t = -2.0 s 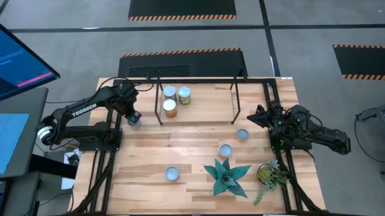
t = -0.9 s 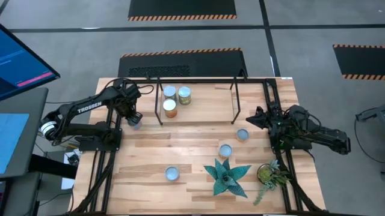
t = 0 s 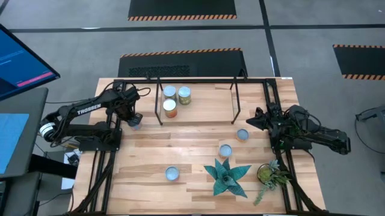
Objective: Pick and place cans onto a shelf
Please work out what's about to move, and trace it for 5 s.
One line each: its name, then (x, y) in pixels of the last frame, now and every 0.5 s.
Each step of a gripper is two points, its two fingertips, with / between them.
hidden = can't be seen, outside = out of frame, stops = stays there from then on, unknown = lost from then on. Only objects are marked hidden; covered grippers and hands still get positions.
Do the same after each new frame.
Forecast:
small can with pink label: (135, 124) (138, 108) (148, 84) (179, 75) (214, 75) (213, 89) (212, 103) (211, 111) stops
robot's left gripper: (130, 122)/(130, 122) (130, 108)/(130, 108) (134, 78)/(135, 78) (175, 71)/(175, 71) (207, 71)/(207, 71) (215, 90)/(215, 90) (211, 103)/(211, 103) (207, 107)/(207, 107) (207, 105)/(207, 105) (208, 105)/(208, 105) (209, 101)/(211, 103)

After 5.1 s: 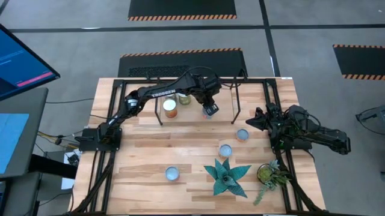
small can with pink label: (172, 174) (172, 174) (172, 174) (172, 174) (172, 174) (172, 174) (172, 174) (172, 174) (172, 174) (175, 170) (179, 163)
robot's left gripper: (210, 102)/(211, 105) (199, 110)/(200, 113) (192, 119)/(192, 122) (186, 126)/(186, 130) (174, 150)/(175, 153) (163, 161)/(165, 164) (169, 164)/(170, 166) (169, 166)/(171, 169) (170, 164)/(171, 167) (169, 169)/(170, 172) (174, 166)/(174, 167)

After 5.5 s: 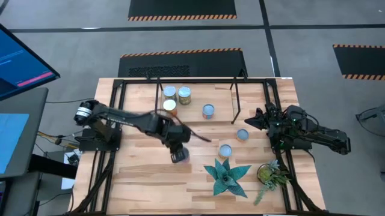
small can with pink label: (183, 155) (192, 129) (201, 104) (208, 83) (203, 88) (200, 94) stops
robot's left gripper: (181, 149)/(181, 149) (186, 114)/(186, 114) (202, 90)/(202, 90) (204, 77)/(204, 77) (198, 86)/(198, 86) (198, 90)/(198, 90) (199, 89)/(199, 89) (198, 87)/(198, 88) (198, 83)/(199, 85) (208, 99)/(208, 101) (202, 127)/(202, 129)

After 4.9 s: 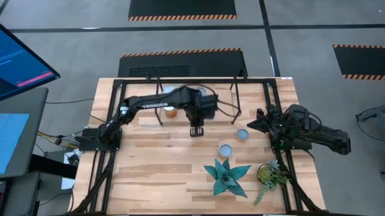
robot's left gripper: (200, 122)/(200, 124) (204, 129)/(205, 131) (202, 125)/(203, 127) (190, 118)/(190, 121) (171, 117)/(172, 120) (169, 122)/(170, 124) (169, 120)/(170, 122) (169, 116)/(170, 118) stops
robot's right gripper: (248, 126)/(247, 125) (251, 126)/(250, 125) (253, 125)/(253, 124) (249, 123)/(250, 122) (248, 123)/(249, 122) (246, 125)/(247, 124) (246, 130)/(248, 127) (249, 131)/(254, 127) (246, 134)/(251, 130) (244, 136)/(249, 132) (247, 137)/(247, 136)

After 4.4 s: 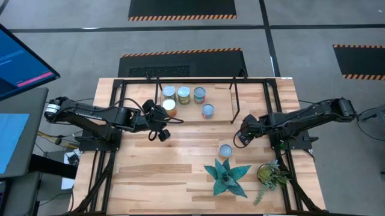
small can with orange label: (242, 136) (243, 137) (246, 136) (238, 109) (227, 92) (221, 94) (222, 95) (223, 97) (222, 98) stops
robot's right gripper: (244, 135)/(249, 132) (247, 136)/(247, 136) (251, 136)/(251, 136) (242, 102)/(242, 102) (223, 84)/(223, 84) (220, 89)/(220, 89) (222, 91)/(222, 91) (222, 94)/(222, 94) (222, 95)/(222, 93) (223, 94)/(223, 91) (212, 98)/(211, 95)

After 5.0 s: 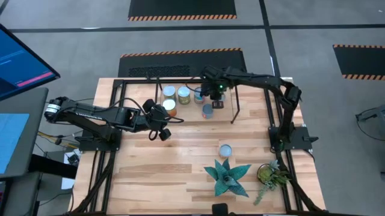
robot's right gripper: (212, 98)/(211, 95) (212, 98)/(212, 95) (212, 96)/(212, 94) (212, 98)/(212, 96) (216, 97)/(216, 95) (219, 98)/(219, 96) (221, 118)/(222, 115) (235, 133)/(237, 131) (229, 144)/(232, 143) (229, 148)/(234, 145) (228, 151)/(233, 148)

